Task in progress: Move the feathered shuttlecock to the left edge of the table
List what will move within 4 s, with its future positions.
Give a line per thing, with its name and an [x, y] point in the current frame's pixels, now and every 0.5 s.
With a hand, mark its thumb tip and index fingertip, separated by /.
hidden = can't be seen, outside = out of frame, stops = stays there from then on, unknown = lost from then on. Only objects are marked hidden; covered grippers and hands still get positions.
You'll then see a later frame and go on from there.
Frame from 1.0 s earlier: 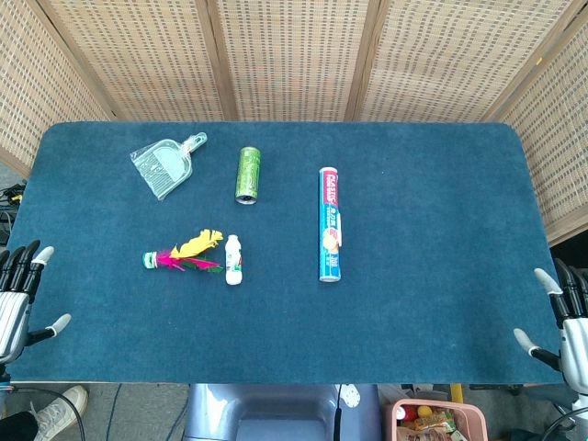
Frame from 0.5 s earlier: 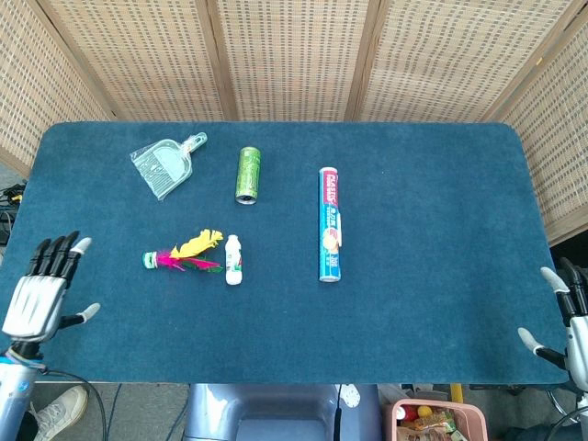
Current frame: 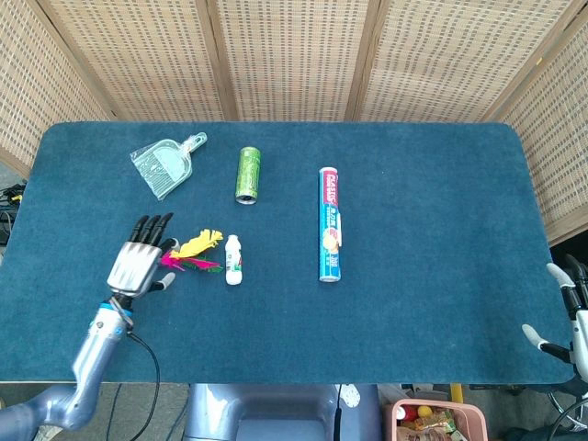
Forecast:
colorful feathered shuttlecock: [186, 254] [186, 254] [186, 254] [186, 254] [186, 254] [169, 260] [142, 251] [117, 235] [113, 239]
left robot hand: [173, 274]/[176, 244] [192, 273]/[195, 257] [200, 271]/[204, 258] [205, 267]/[207, 263] [202, 266]/[203, 262] [168, 256]/[169, 251] [119, 250]/[121, 244] [87, 244]/[82, 226] [92, 255]/[70, 190]

